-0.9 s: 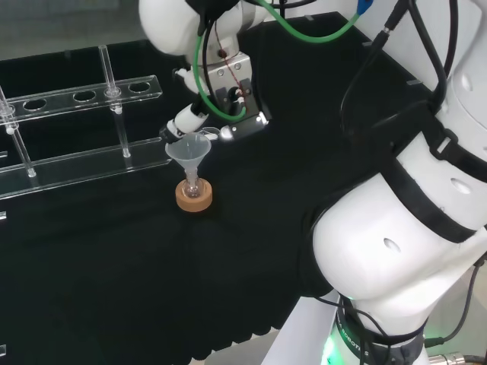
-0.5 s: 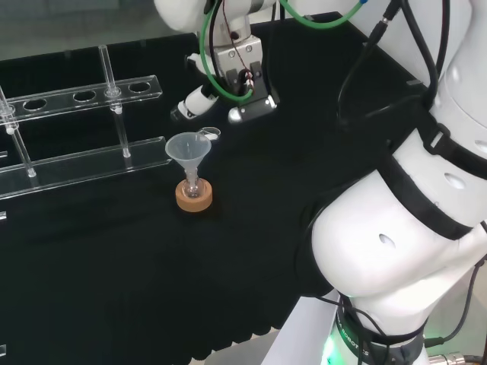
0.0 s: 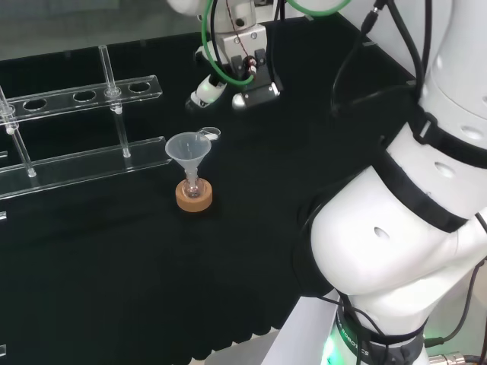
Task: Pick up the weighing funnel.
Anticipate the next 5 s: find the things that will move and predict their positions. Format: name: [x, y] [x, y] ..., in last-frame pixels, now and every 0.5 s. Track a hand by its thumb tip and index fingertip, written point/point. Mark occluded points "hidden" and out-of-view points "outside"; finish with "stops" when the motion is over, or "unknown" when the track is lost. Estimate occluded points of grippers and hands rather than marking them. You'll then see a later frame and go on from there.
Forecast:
white and black robot hand: [191, 106]/[235, 104] [208, 92]/[245, 91] [205, 108]/[236, 104] [200, 124]/[229, 117] [203, 129]/[229, 122] [206, 135]/[230, 127] [208, 140]/[230, 131] [209, 142]/[229, 133] stops

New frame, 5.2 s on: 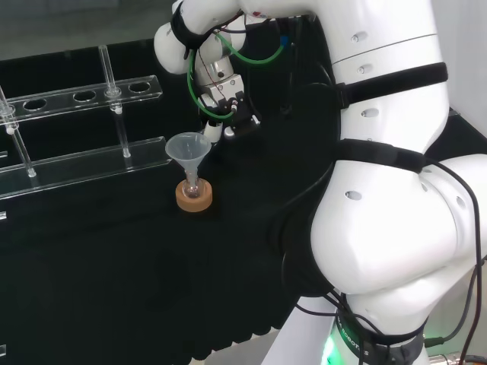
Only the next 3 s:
small clear glass weighing funnel with white powder: [205, 135] [205, 136] [204, 137] [203, 138] [206, 135] [211, 124] [215, 117]
white and black robot hand: [210, 143]/[226, 135] [209, 143]/[224, 135] [208, 143]/[221, 135] [207, 144]/[219, 136] [209, 139]/[220, 131] [215, 128]/[226, 120] [219, 122]/[229, 113]

